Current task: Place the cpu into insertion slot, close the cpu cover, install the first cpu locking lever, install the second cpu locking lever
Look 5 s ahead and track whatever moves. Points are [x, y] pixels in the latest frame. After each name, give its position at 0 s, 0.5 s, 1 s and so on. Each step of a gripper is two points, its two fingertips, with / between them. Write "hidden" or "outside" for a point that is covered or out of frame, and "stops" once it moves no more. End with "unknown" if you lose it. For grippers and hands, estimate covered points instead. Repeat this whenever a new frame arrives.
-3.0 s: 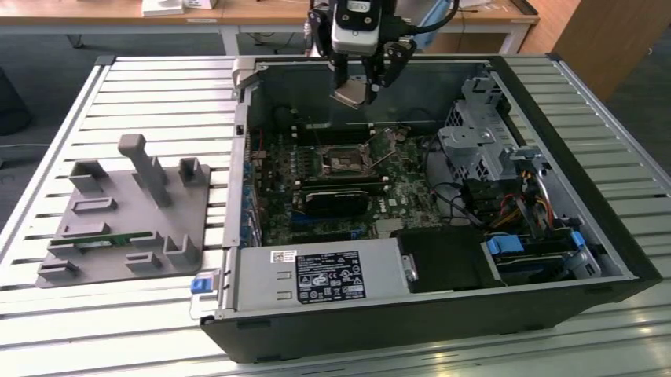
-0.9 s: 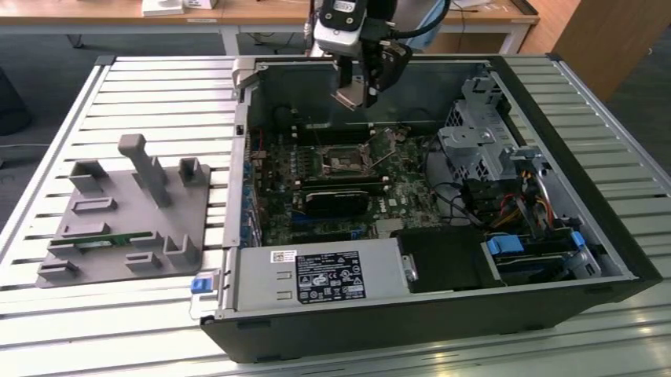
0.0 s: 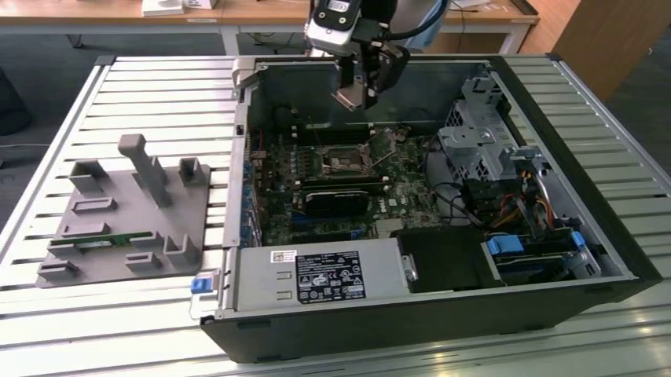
gripper: [367, 113]/[347, 96] [367, 114]/[348, 96] [367, 115]/[349, 97] [366, 116]/[350, 98] [366, 118]/[351, 99] [365, 120]/[353, 100] [364, 121]/[354, 101] [363, 122]/[354, 102] stops

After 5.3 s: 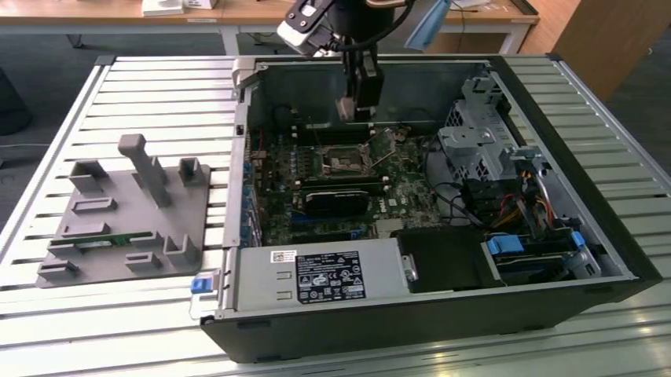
silver square cpu: [355, 108] [355, 110] [354, 113] [354, 116] [354, 118] [354, 120] [354, 122] [354, 123] stops
gripper: [361, 128]/[354, 108] [360, 130]/[354, 111] [359, 133]/[353, 113] [359, 136]/[353, 116] [358, 138]/[352, 118] [358, 141]/[352, 121] [360, 142]/[354, 122] [360, 142]/[354, 122] [359, 143]/[353, 124] stops

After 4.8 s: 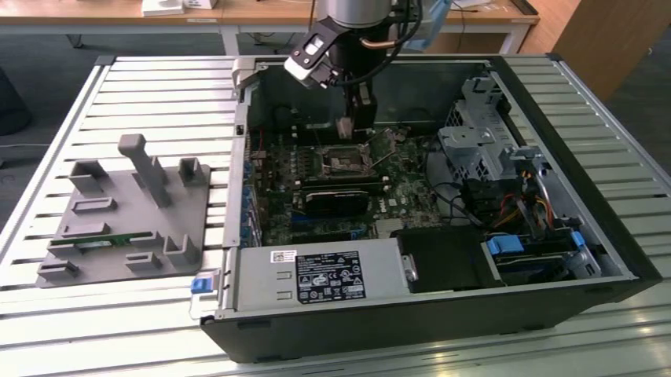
silver square cpu: [353, 127] [353, 129] [354, 130] [355, 131] [356, 131] [358, 132] [357, 133] [356, 135] [354, 138] [353, 141] [351, 144]
gripper: [357, 146]/[352, 127] [357, 148]/[352, 129] [357, 149]/[352, 130] [357, 150]/[352, 131] [359, 150]/[354, 132] [362, 151]/[357, 132] [361, 151]/[356, 132] [359, 153]/[354, 134] [357, 157]/[352, 138] [356, 159]/[352, 141] [353, 161]/[349, 143]

